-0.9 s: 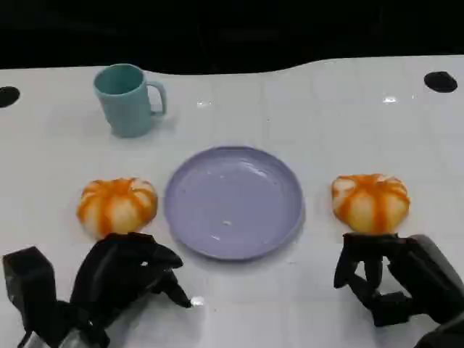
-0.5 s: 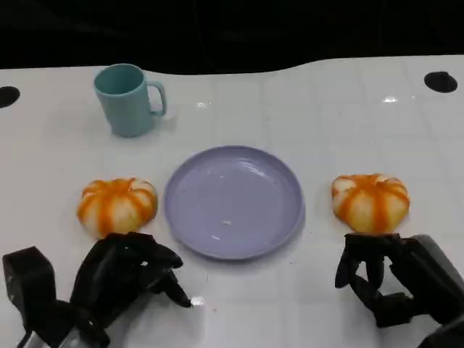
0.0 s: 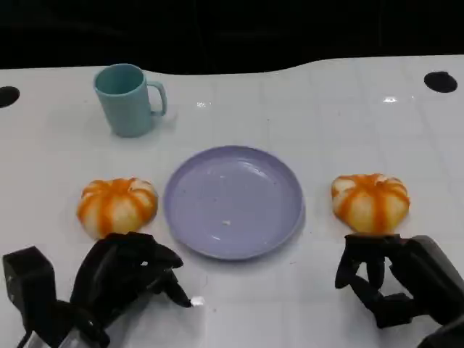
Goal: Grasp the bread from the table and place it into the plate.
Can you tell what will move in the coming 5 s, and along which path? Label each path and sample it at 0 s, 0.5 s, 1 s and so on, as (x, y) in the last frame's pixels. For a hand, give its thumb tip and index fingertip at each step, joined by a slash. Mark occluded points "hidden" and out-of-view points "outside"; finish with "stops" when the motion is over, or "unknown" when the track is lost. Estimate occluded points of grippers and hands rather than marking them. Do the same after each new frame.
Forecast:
orange striped ring bread: (370, 203) (370, 203) (370, 203) (370, 203) (370, 203) (371, 202) (375, 196) (375, 194) (368, 174) (326, 154) (291, 148)
right robot hand: (350, 277)/(339, 286) (343, 265)/(323, 258) (349, 241)/(329, 200) (370, 229)/(352, 159) (366, 238)/(345, 162) (363, 236)/(342, 163) (358, 229)/(341, 167) (353, 224)/(337, 182) (345, 206)/(334, 175) (305, 188)/(297, 160) (278, 192)/(266, 154)

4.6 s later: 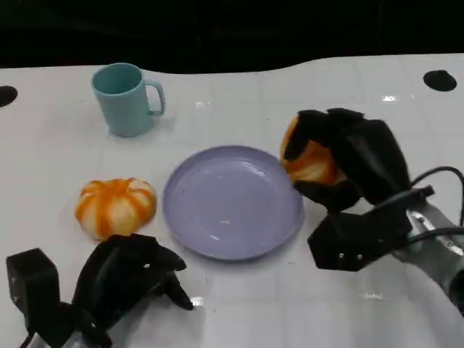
orange striped ring bread: (316, 151) (284, 148) (252, 145) (220, 142) stops
right robot hand: (295, 185)/(288, 157) (274, 194)/(261, 154) (254, 203)/(233, 150) (233, 212)/(206, 146) (249, 217)/(221, 154) (269, 227)/(242, 170) (302, 259)/(288, 223) (329, 288)/(327, 271) (334, 304)/(336, 290) (335, 300)/(339, 288) (336, 297)/(340, 285)

